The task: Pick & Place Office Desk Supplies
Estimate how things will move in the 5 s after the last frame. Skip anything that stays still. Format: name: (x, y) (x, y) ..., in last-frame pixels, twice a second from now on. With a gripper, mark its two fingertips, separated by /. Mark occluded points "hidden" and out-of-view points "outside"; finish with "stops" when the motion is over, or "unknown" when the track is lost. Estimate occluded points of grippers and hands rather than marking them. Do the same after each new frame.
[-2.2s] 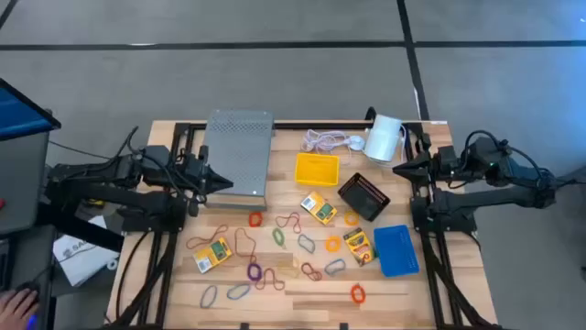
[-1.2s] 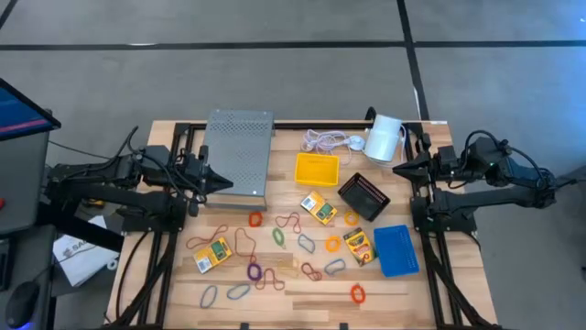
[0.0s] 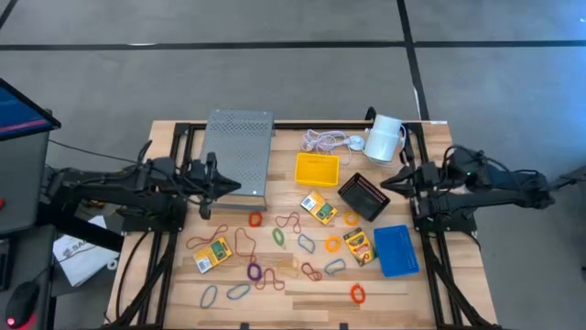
robot's left gripper: (242, 185)/(242, 186) (241, 185)/(241, 185) (249, 187)/(249, 188) (251, 191)/(250, 192) (249, 190)/(249, 191) (244, 193)/(244, 194) (230, 195)/(230, 196) (233, 202)/(233, 202) stops
robot's right gripper: (380, 187)/(379, 185) (390, 185)/(390, 183) (381, 193)/(381, 191) (382, 192)/(381, 191) (382, 192)/(381, 191) (372, 194)/(372, 192) (347, 200)/(346, 197) (338, 223)/(337, 220) (334, 248)/(332, 241) stops

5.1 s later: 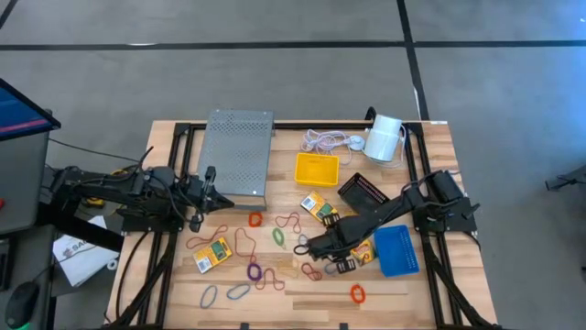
robot's left gripper: (235, 205)/(235, 206) (235, 205)/(235, 206) (235, 205)/(235, 206) (235, 205)/(235, 206) (235, 204)/(235, 205) (241, 200)/(241, 201) (254, 203)/(254, 204) stops
robot's right gripper: (336, 249)/(334, 243) (334, 253)/(332, 245) (335, 251)/(333, 245) (330, 240)/(330, 239) (342, 222)/(342, 222) (373, 227)/(373, 227) (392, 241)/(392, 241) (389, 250)/(389, 250) (386, 250)/(386, 248) (385, 253)/(389, 245) (384, 249)/(387, 242)

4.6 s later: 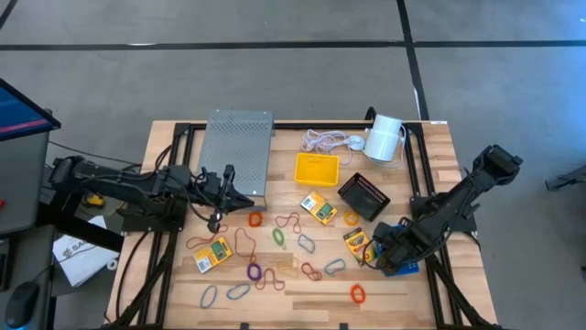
robot's right gripper: (385, 253)/(390, 245) (377, 248)/(379, 242) (348, 248)/(348, 243) (339, 264)/(340, 258) (339, 268)/(339, 262) (335, 264)/(336, 258) (336, 262)/(337, 256) (334, 258)/(334, 252) (336, 261)/(336, 255) (337, 256)/(337, 256) (336, 252)/(336, 252)

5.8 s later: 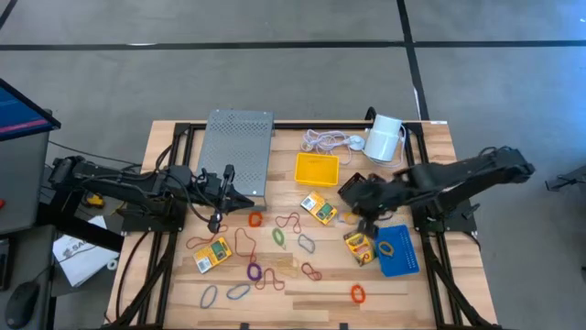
blue-gray rubber band: (345, 217) (354, 205) (360, 196) (358, 201) stops
robot's left gripper: (255, 204)/(255, 205) (256, 199)/(256, 200) (256, 193)/(256, 194) (257, 194)/(256, 195) (257, 192)/(257, 193) (257, 191)/(256, 197) (257, 196)/(255, 205) (256, 198)/(255, 207) (256, 198)/(255, 207) (256, 204)/(253, 213) (253, 225)/(250, 234)
robot's right gripper: (354, 210)/(354, 210) (372, 192)/(372, 192) (368, 192)/(368, 192) (366, 195)/(366, 195) (363, 193)/(364, 191) (362, 199)/(366, 192) (366, 199)/(370, 193) (366, 198)/(371, 188) (365, 195)/(371, 188) (363, 200)/(367, 195) (351, 200)/(354, 194)

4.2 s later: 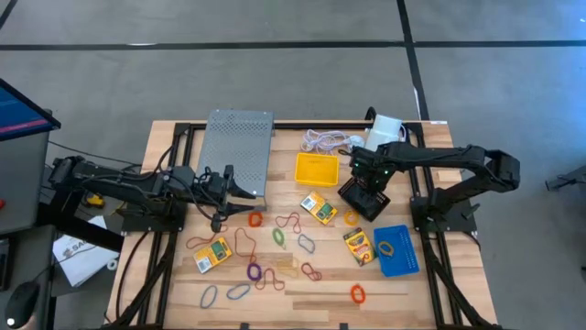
robot's left gripper: (256, 198)/(255, 207) (257, 214)/(254, 223) (250, 229)/(248, 237) (235, 243)/(234, 249) (229, 246)/(228, 253) (235, 249)/(237, 255) (229, 250)/(230, 254) (211, 252)/(212, 256) (201, 257)/(201, 261) (194, 263)/(194, 266) (200, 268)/(200, 272)
robot's right gripper: (365, 198)/(369, 192) (359, 200)/(362, 194) (348, 201)/(351, 196) (347, 208)/(349, 202) (347, 209)/(349, 202) (346, 208)/(348, 202) (346, 209)/(347, 202) (346, 214)/(346, 207) stops

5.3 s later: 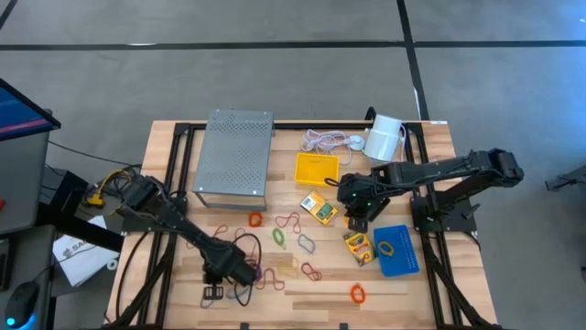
robot's left gripper: (210, 274)/(210, 278) (222, 269)/(222, 272) (227, 264)/(228, 268) (227, 261)/(227, 265) (233, 257)/(234, 262) (242, 244)/(240, 250) (247, 243)/(244, 249) stops
robot's right gripper: (345, 216)/(346, 209) (340, 224)/(340, 217) (321, 228)/(320, 222) stops

